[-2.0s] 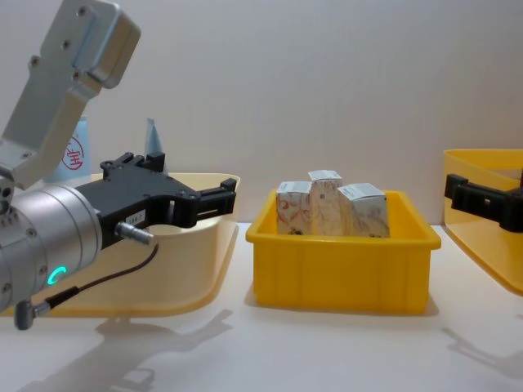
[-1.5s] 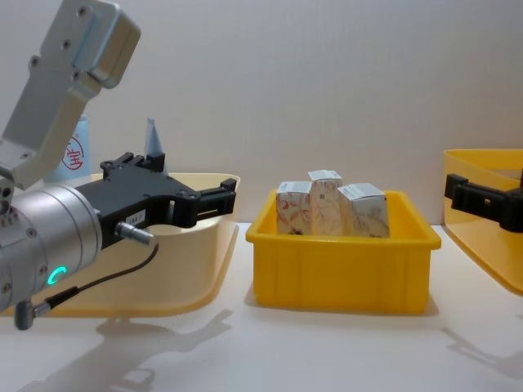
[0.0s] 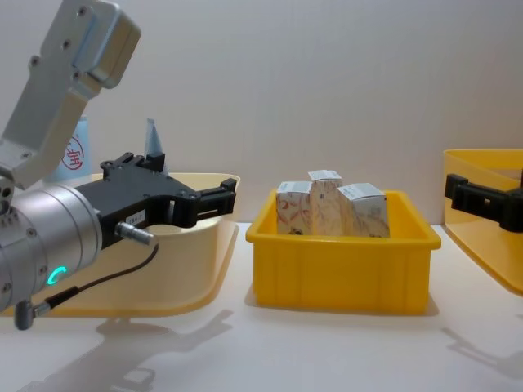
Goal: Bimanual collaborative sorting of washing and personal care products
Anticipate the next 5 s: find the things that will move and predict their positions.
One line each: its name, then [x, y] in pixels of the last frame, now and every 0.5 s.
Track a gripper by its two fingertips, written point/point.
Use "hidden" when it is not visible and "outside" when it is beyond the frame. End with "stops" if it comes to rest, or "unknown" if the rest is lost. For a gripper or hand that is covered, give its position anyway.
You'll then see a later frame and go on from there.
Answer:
left gripper: [158, 162]/[230, 194] [158, 162]/[230, 194] [158, 162]/[230, 194] [158, 162]/[230, 194] [154, 162]/[226, 193] [150, 162]/[223, 193] [142, 163]/[216, 192] [121, 167]/[198, 188] [120, 170]/[195, 187] [118, 185]/[190, 199] [110, 195]/[180, 205]

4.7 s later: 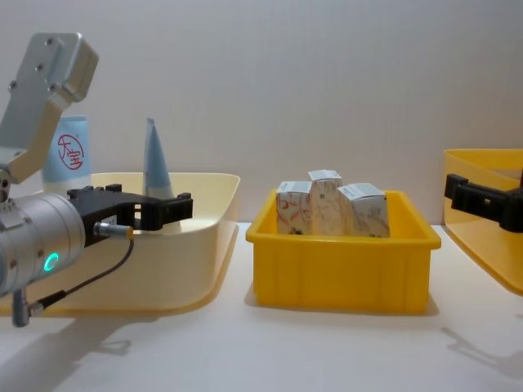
blue and white facial cleanser tube: [159, 202] [158, 201] [166, 200] [181, 198] [194, 197] [192, 185] [178, 130] [184, 71] [217, 37] [299, 60] [335, 73]
left gripper: [115, 194]/[186, 205] [117, 192]/[186, 202] [139, 184]/[203, 194] [165, 181]/[212, 186] [187, 181]/[208, 183] [184, 170]/[204, 171] [166, 113]/[188, 113] [168, 39]/[189, 37] [198, 0]/[221, 0] [279, 20]/[301, 16] [320, 45]/[342, 38]

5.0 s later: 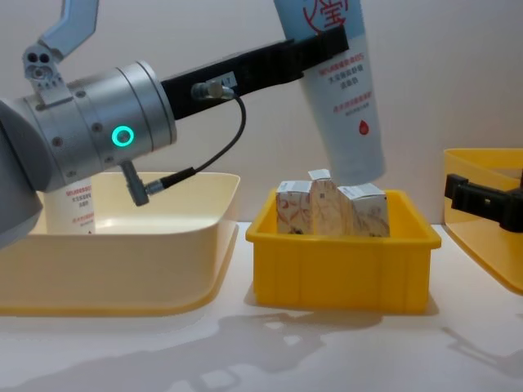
blue and white facial cleanser tube: [335, 73] [346, 77] [351, 79] [351, 80] [351, 80] [351, 80] [351, 80] [351, 80] [351, 81] [347, 81] [384, 75]
left gripper: [320, 45]/[342, 38] [331, 50]/[353, 45] [336, 52]/[357, 47] [337, 53]/[359, 47] [337, 53]/[359, 47] [337, 53]/[359, 47] [337, 53]/[359, 47] [337, 53]/[359, 47] [335, 53]/[360, 47] [324, 54]/[373, 43] [319, 55]/[379, 42]
right gripper: [452, 189]/[521, 176] [447, 167]/[519, 159] [441, 125]/[503, 123] [431, 88]/[485, 94] [407, 110]/[464, 94] [369, 122]/[427, 103] [332, 135]/[390, 112] [317, 137]/[364, 118] [313, 137]/[346, 123] [314, 137]/[341, 124] [350, 129]/[377, 118]

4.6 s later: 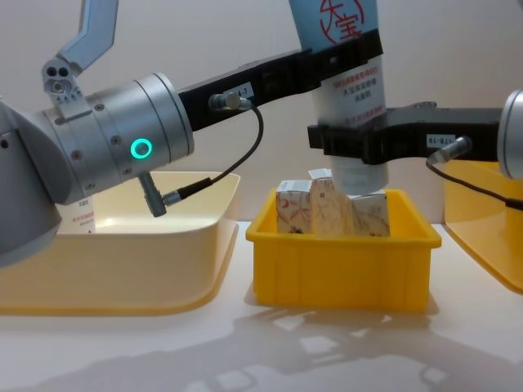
blue and white facial cleanser tube: [346, 81] [393, 74] [422, 69] hidden hidden hidden hidden hidden hidden hidden hidden
left gripper: [321, 55]/[376, 42] [319, 55]/[379, 42] [317, 56]/[382, 42] [317, 56]/[382, 42] [317, 56]/[382, 42] [317, 56]/[382, 42] [317, 56]/[382, 42] [317, 56]/[382, 42] [317, 56]/[382, 42] [317, 56]/[382, 42] [312, 63]/[377, 51]
right gripper: [314, 137]/[341, 124] [359, 127]/[386, 116] [386, 122]/[413, 112] outside outside outside outside outside outside outside outside

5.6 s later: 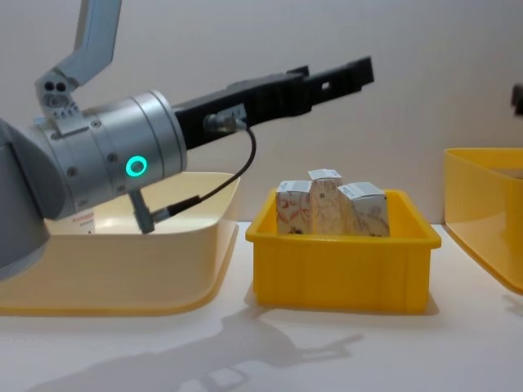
left gripper: [302, 77]/[367, 71] [262, 122]/[328, 130] [217, 149]/[285, 168] [176, 159]/[246, 188] [159, 162]/[231, 194] stops
right gripper: [517, 97]/[521, 102] [460, 176]/[521, 166] [452, 189]/[521, 176] [435, 181]/[508, 168] [400, 172]/[471, 156] [362, 172]/[432, 155] [339, 184]/[409, 167] [329, 198]/[400, 183] [328, 207]/[399, 194] [334, 210]/[390, 199] [342, 209]/[382, 200]

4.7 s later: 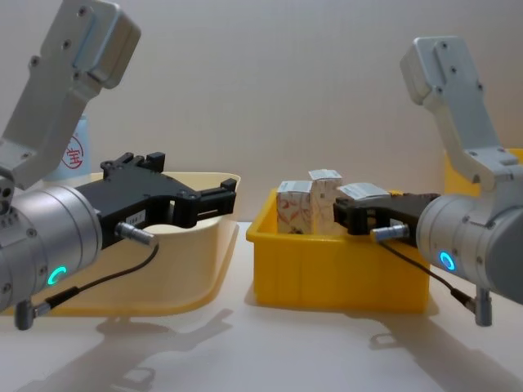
white patterned carton: [365, 234] [365, 232] [371, 187] [424, 104] [475, 51] [521, 42] [521, 63] hidden hidden hidden hidden
right gripper: [339, 211]/[385, 201] [343, 207]/[380, 200] [349, 161]/[387, 157] [403, 80]/[442, 78] [460, 27]/[489, 27] [521, 18]/[521, 18] [521, 42]/[521, 41] outside outside outside outside

